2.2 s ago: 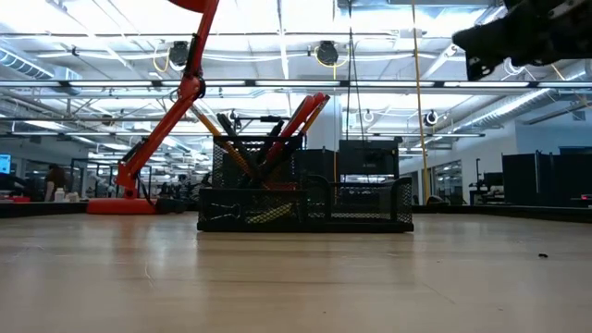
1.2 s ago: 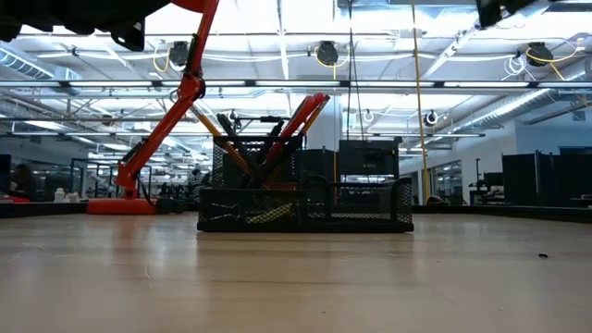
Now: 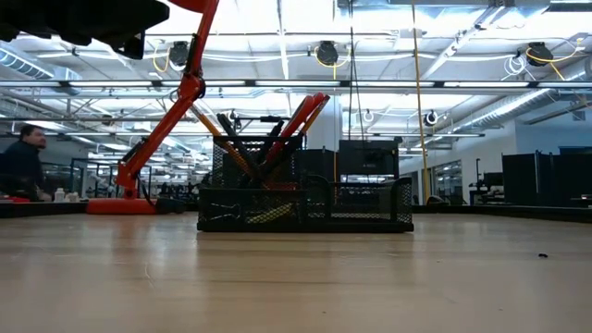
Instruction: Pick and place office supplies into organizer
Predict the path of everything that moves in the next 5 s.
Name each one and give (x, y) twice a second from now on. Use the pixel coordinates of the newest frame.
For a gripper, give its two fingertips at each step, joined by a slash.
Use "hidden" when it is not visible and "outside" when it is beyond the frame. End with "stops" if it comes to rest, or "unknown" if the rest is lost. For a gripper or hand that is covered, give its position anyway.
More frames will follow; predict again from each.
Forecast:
pink sticky note pad: hidden hidden hidden hidden hidden hidden (590, 244) (582, 224) (569, 191) (484, 166) (396, 152)
robot's left gripper: (167, 8)/(166, 8) (165, 22)/(164, 22) (164, 26)/(163, 25) (162, 37)/(161, 37) (160, 46)/(159, 46) (160, 48)/(159, 47) (160, 48)/(159, 47) (160, 48)/(159, 47) (158, 53)/(158, 53) stops
robot's right gripper: outside outside outside outside outside outside outside outside outside (528, 141)/(528, 141) (399, 159)/(399, 159)

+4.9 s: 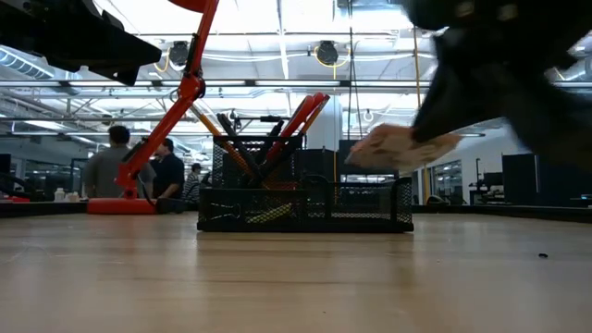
pink sticky note pad: (402, 149) (368, 166) (355, 183) (357, 199) (358, 215) stops
robot's left gripper: (158, 53)/(158, 52) (158, 52)/(158, 52) (160, 47)/(159, 46) (160, 45)/(159, 45) (160, 45)/(159, 45) (160, 45)/(159, 44) outside outside outside (143, 1)/(143, 1) (133, 16)/(133, 16)
robot's right gripper: (418, 151)/(418, 151) (368, 164)/(368, 164) (355, 182)/(355, 182) (353, 203)/(353, 203) (361, 231)/(359, 225) (365, 231)/(357, 212) (335, 42)/(333, 42) (348, 31)/(348, 31) (429, 12)/(429, 12) (429, 30)/(429, 30) (438, 55)/(438, 55)

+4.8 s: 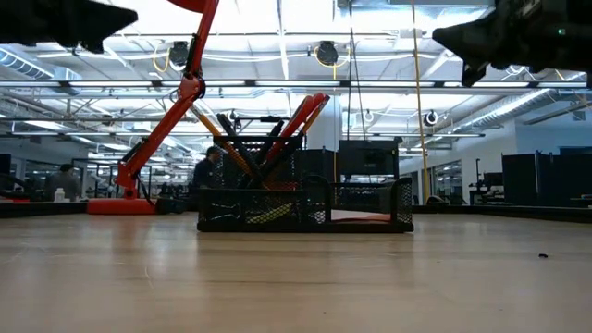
robot's left gripper: (137, 12)/(137, 12) (130, 36)/(130, 36) (139, 64)/(139, 64) (142, 80)/(142, 80) (142, 81)/(142, 81) (140, 82)/(140, 82) (143, 108)/(142, 107) (146, 114)/(144, 113) stops
robot's right gripper: (438, 42)/(438, 42) (441, 57)/(441, 57) (441, 78)/(441, 78) (438, 130)/(438, 130) (437, 119)/(437, 119) (445, 95)/(445, 95) (451, 77)/(451, 77) stops

